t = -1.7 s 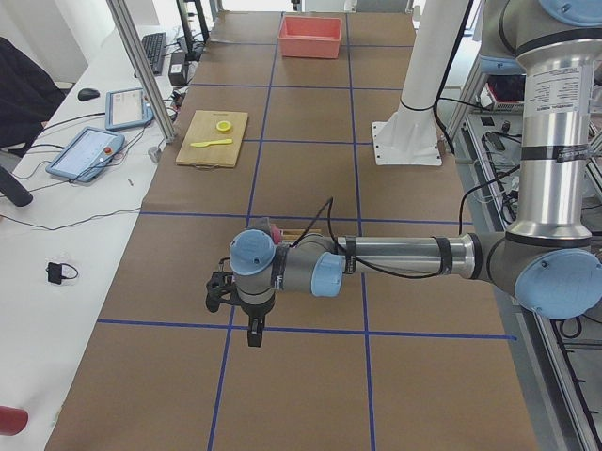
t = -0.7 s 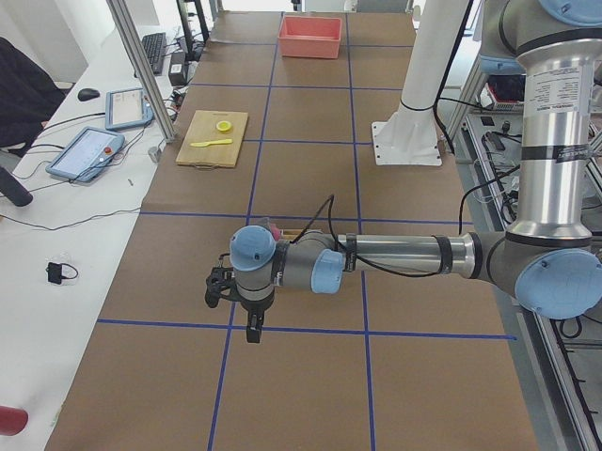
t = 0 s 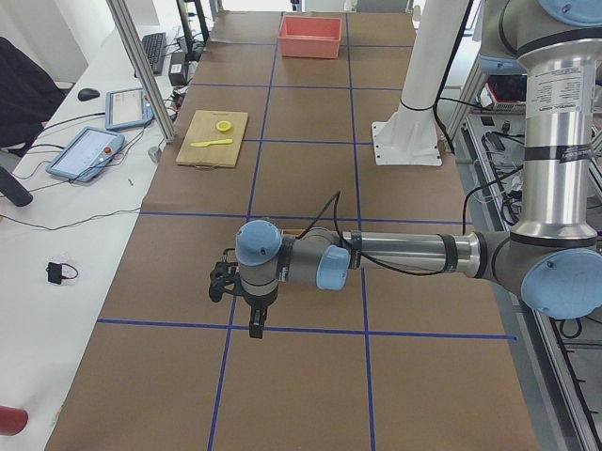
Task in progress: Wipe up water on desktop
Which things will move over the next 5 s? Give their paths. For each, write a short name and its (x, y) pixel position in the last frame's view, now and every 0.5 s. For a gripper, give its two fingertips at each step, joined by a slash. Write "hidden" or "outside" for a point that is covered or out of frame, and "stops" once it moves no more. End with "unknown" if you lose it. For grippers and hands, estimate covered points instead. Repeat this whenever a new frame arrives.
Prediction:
robot's left gripper: (259, 329)/(265, 296) (257, 319)/(264, 286) (258, 316)/(264, 284) (258, 315)/(265, 282) (251, 288)/(250, 256) (255, 256)/(251, 229) (259, 245)/(255, 219) (260, 242)/(258, 219) (260, 238)/(259, 229) (259, 236)/(259, 234) (257, 228)/(257, 227)

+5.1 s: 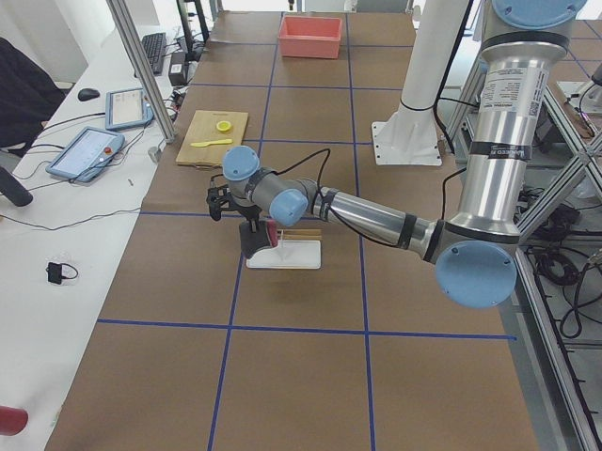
grey and pink cloth: (258, 238) (251, 196) (245, 157) (254, 144) (263, 132) (280, 111) (285, 101) (285, 96) (287, 93) stops
robot's left gripper: (255, 225)/(255, 224) (245, 192)/(244, 191) (241, 143)/(241, 143) (255, 121)/(254, 121) (261, 119)/(260, 119) (275, 102)/(274, 102) (281, 90)/(280, 90) (281, 85)/(281, 84) (282, 85)/(282, 85) (287, 86)/(286, 86) (289, 84)/(288, 84)
robot's right gripper: (293, 13)/(294, 6) (290, 13)/(288, 7) (287, 19)/(281, 14) (285, 33)/(275, 30) (286, 56)/(274, 55) (298, 78)/(283, 77) (302, 81)/(287, 79) (302, 82)/(288, 81) stops

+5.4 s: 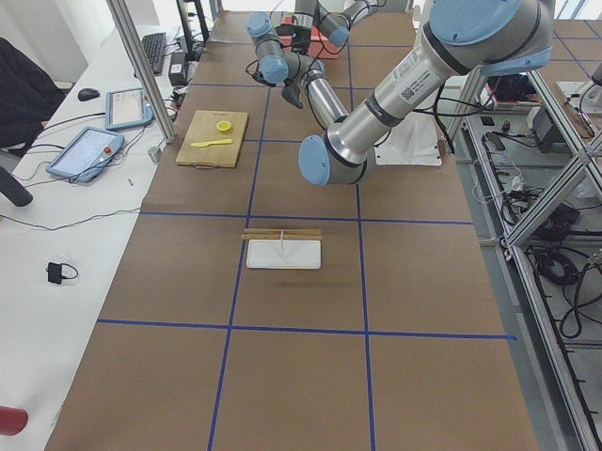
grey and pink cloth: (292, 94) (291, 94) (289, 96) (288, 90) (288, 81) (287, 73) (296, 79) (308, 89) (318, 98) (323, 104) (318, 102)
robot's left gripper: (289, 84)/(288, 84) (290, 85)/(287, 83) (293, 90)/(277, 80) (272, 101)/(255, 86) (256, 119)/(241, 98) (249, 146)/(238, 123) (246, 180)/(243, 156) (244, 194)/(246, 170) (242, 200)/(244, 177) (239, 206)/(241, 183) (239, 204)/(240, 181)
robot's right gripper: (297, 83)/(294, 83) (296, 82)/(296, 82) (294, 81)/(294, 81) (287, 66)/(287, 66) (289, 61)/(288, 61) (293, 58)/(293, 57) (302, 72)/(302, 72) (315, 90)/(315, 90) (338, 102)/(338, 102) (341, 105)/(341, 105) (313, 95)/(313, 95)

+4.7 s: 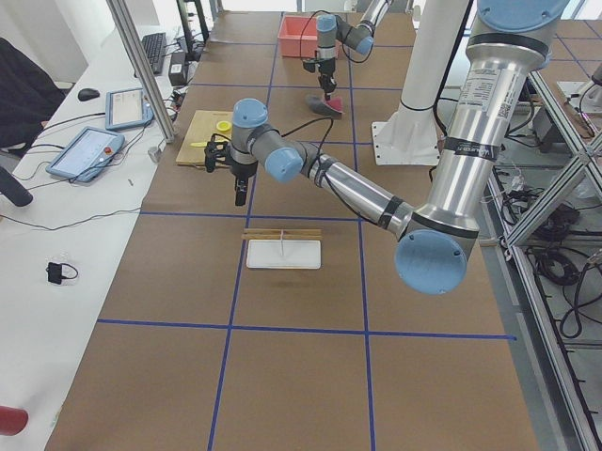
grey and pink cloth: (325, 106) (313, 99) (301, 92) (302, 90) (316, 92) (330, 95) (319, 96) (298, 96) (274, 82) (265, 65) (282, 49)
robot's left gripper: (239, 204)/(240, 181) (239, 209)/(240, 185) (244, 258)/(251, 232) (248, 313)/(261, 285) (247, 320)/(260, 291) (246, 320)/(259, 292) stops
robot's right gripper: (330, 102)/(330, 102) (304, 90)/(304, 90) (293, 81)/(293, 81) (301, 82)/(301, 82) (332, 87)/(332, 87) (345, 91)/(345, 91) (323, 96)/(323, 96) (294, 94)/(294, 94) (274, 81)/(274, 81) (257, 47)/(257, 47) (267, 9)/(267, 9)

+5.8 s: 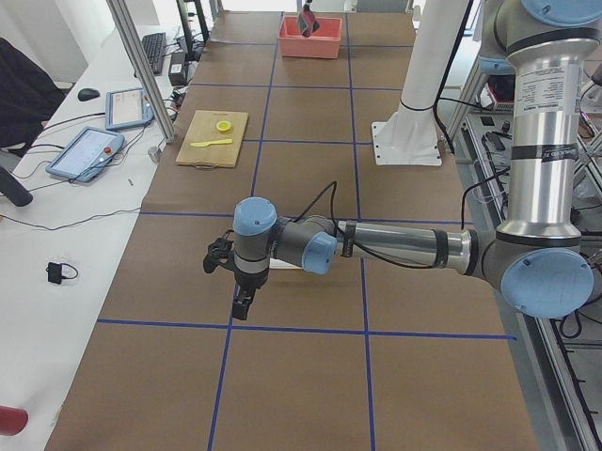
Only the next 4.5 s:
grey and pink cloth: (308, 23) (303, 38) stops
robot's left gripper: (242, 317)/(256, 289) (242, 316)/(256, 288) (244, 319)/(258, 291) (248, 331)/(259, 301) (258, 348)/(263, 313) (263, 347)/(266, 311) (262, 345)/(265, 310) stops
robot's right gripper: (307, 13)/(307, 13) (309, 13)/(308, 12) (307, 13)/(305, 6) (298, 6)/outside (298, 5)/outside (300, 8)/(300, 1) stops

